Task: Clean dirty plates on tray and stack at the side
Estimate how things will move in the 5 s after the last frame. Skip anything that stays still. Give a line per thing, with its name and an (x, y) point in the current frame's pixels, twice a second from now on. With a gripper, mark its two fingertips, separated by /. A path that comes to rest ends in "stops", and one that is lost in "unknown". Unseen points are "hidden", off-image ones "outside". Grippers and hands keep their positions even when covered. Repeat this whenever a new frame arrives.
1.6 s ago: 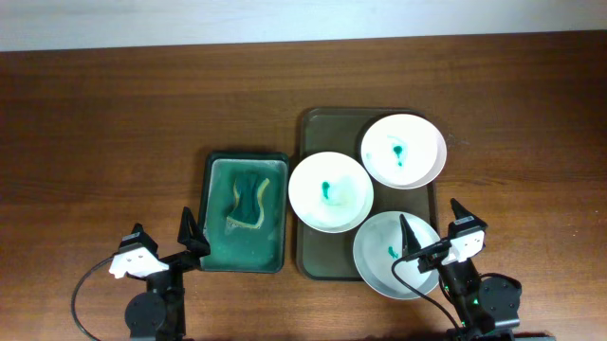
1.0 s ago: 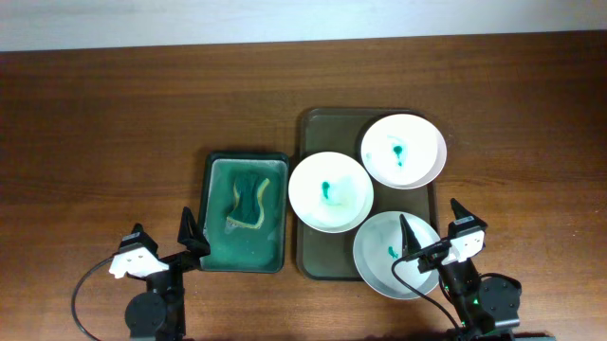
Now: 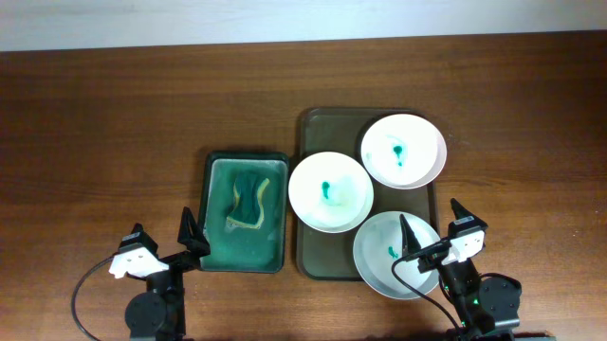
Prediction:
robot's left gripper: (141, 225)/(185, 209) (141, 225)/(185, 209) (141, 225)/(185, 209) (141, 225)/(185, 209) (141, 225)/(185, 209) (141, 225)/(185, 209) (145, 218)/(190, 206) (131, 179)/(186, 163) (192, 191)/(236, 185) (215, 180)/(249, 180) (248, 202)/(250, 202)
robot's right gripper: (403, 215)/(449, 201) (403, 216)/(449, 201) (403, 216)/(449, 201) (403, 216)/(449, 201) (403, 216)/(449, 201) (403, 215)/(449, 201) (400, 215)/(447, 197) (401, 178)/(448, 164) (364, 198)/(377, 199) (373, 192)/(374, 192) (374, 194)/(375, 194)

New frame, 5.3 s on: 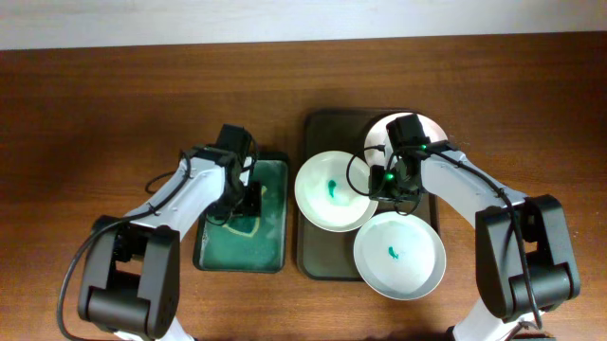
cream white plate: (336, 191) (338, 190) (340, 191) (341, 191) (343, 191) (341, 191) (341, 188) (345, 182) (351, 173) (357, 165) (361, 159)
green and yellow sponge: (244, 211) (247, 214) (280, 206) (314, 197) (347, 189) (338, 196) (338, 195) (321, 194) (289, 198) (257, 201) (244, 203)
robot's left gripper: (237, 216)/(256, 215) (238, 200)/(258, 199) (280, 163)/(280, 163) (346, 183)/(346, 183) (355, 184)/(355, 184) (366, 202)/(366, 202) (312, 179)/(312, 179) (343, 202)/(343, 202) (239, 166)/(239, 166) (202, 175)/(250, 163) (195, 171)/(245, 157)
robot's right gripper: (375, 195)/(375, 195) (375, 195)/(378, 195) (380, 193)/(381, 193) (383, 194)/(384, 194) (382, 194)/(383, 194) (383, 195)/(383, 195) (378, 195)/(378, 195) (380, 197)/(380, 197) (376, 184)/(376, 184) (414, 171)/(414, 171) (400, 161)/(400, 161)

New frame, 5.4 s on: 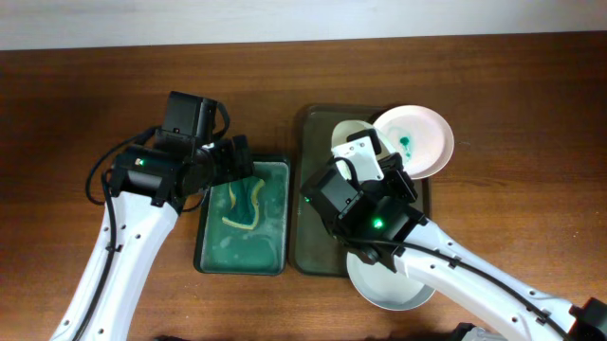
cream white plate: (364, 154) (360, 157) (461, 179) (515, 197) (506, 206) stops
pale pink plate: (412, 142) (412, 142) (412, 142) (411, 142) (391, 155) (358, 178) (356, 180) (357, 180) (357, 180) (356, 181) (353, 184)
green and yellow sponge: (244, 203) (244, 203) (244, 203) (244, 203) (244, 203) (244, 203) (249, 203) (256, 209) (263, 211) (289, 200) (345, 189)
robot's left gripper: (195, 171)/(245, 157) (195, 171)/(245, 157) (196, 171)/(245, 157) (196, 171)/(246, 157) (196, 171)/(246, 157) (196, 171)/(246, 157) (237, 208)/(257, 208) (250, 179)/(269, 180) (251, 209)/(271, 209) (302, 125)/(302, 125) (347, 179)/(347, 179)
robot's right gripper: (397, 156)/(397, 156) (387, 158)/(387, 158) (462, 161)/(462, 161) (519, 222)/(537, 246) (445, 137)/(451, 138) (393, 185)/(395, 186) (391, 172)/(404, 172) (390, 171)/(404, 171) (390, 174)/(406, 174) (397, 180)/(405, 181) (390, 183)/(390, 183)

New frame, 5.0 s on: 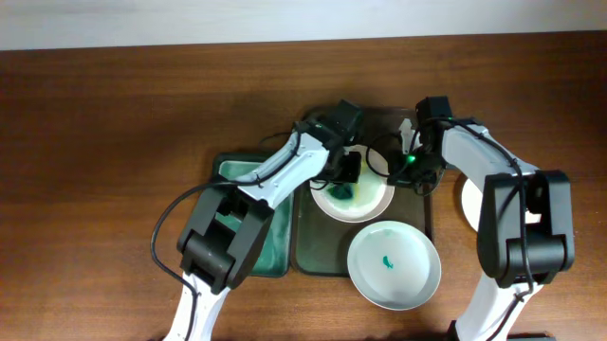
pale pink plate: (353, 184) (358, 182) (353, 184) (350, 181) (356, 174) (364, 166) (371, 155) (374, 149) (394, 153) (440, 174) (486, 195)
green and yellow sponge: (345, 189) (364, 189) (329, 183) (325, 184) (303, 193) (276, 205) (255, 214) stops
robot's left gripper: (347, 179)/(347, 179) (375, 183)/(375, 183) (336, 173)/(336, 173) (349, 189)/(349, 189) (324, 152)/(324, 152) (249, 202)/(251, 202) (233, 203)/(278, 201) stops
robot's right gripper: (390, 183)/(390, 183) (394, 184)/(394, 184) (390, 186)/(391, 186) (388, 186)/(389, 186) (387, 185)/(387, 185) (386, 180)/(388, 181) (414, 151)/(415, 151) (402, 146)/(403, 146) (404, 144)/(404, 143) (404, 143)/(404, 143) (549, 204)/(549, 204)

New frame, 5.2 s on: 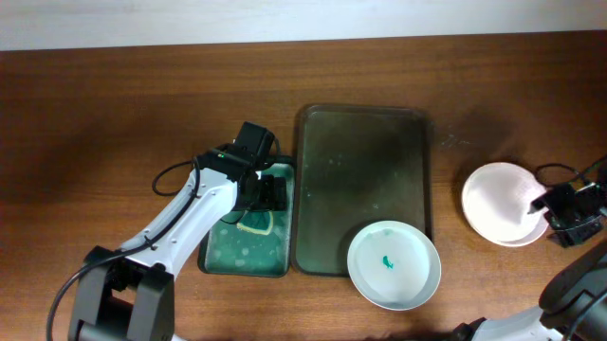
pale blue plate: (394, 265) (393, 260) (377, 224) (371, 202) (372, 199) (371, 198) (371, 198) (370, 197) (368, 196) (364, 195) (361, 194)
green and yellow sponge: (255, 214) (255, 214) (255, 214) (255, 214) (255, 218) (255, 223) (254, 229) (319, 190) (364, 193) (345, 192) (341, 196)
robot's left gripper: (234, 204)/(278, 201) (234, 204)/(278, 201) (234, 204)/(278, 201) (231, 197)/(276, 194) (259, 209)/(264, 209) (261, 201)/(261, 201) (256, 224)/(262, 224) (269, 168)/(269, 168) (370, 191)/(370, 191) (378, 190)/(378, 190) (326, 184)/(326, 184)
robot's right gripper: (529, 215)/(545, 237) (434, 260)/(448, 268) (413, 205)/(413, 205) (407, 208)/(416, 210) (409, 205)/(409, 205) (409, 205)/(409, 205) (409, 205)/(409, 205) (409, 204)/(409, 204) (404, 202)/(404, 202) (403, 201)/(403, 202) (398, 202)/(398, 202)

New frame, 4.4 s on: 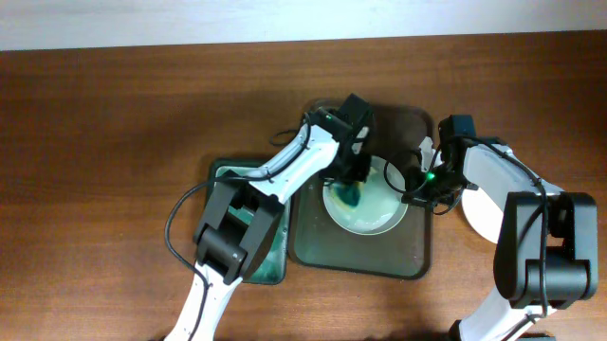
pale blue plate: (365, 195) (359, 195) (364, 192) (362, 192) (363, 191) (368, 183) (374, 175) (378, 168) stops
green and yellow sponge: (348, 190) (334, 197) (362, 194) (336, 198) (251, 169) (246, 184) (241, 199) (239, 206) stops
robot's left gripper: (358, 182)/(358, 182) (332, 188)/(332, 188) (380, 188)/(380, 188) (337, 184)/(337, 184) (249, 172)/(249, 172) (209, 180)/(257, 173) stops
robot's right gripper: (403, 201)/(403, 201) (398, 202)/(399, 202) (404, 203)/(405, 203) (401, 202)/(401, 202) (401, 202)/(401, 202) (416, 185)/(417, 185) (419, 174)/(419, 174) (411, 166)/(411, 166) stops

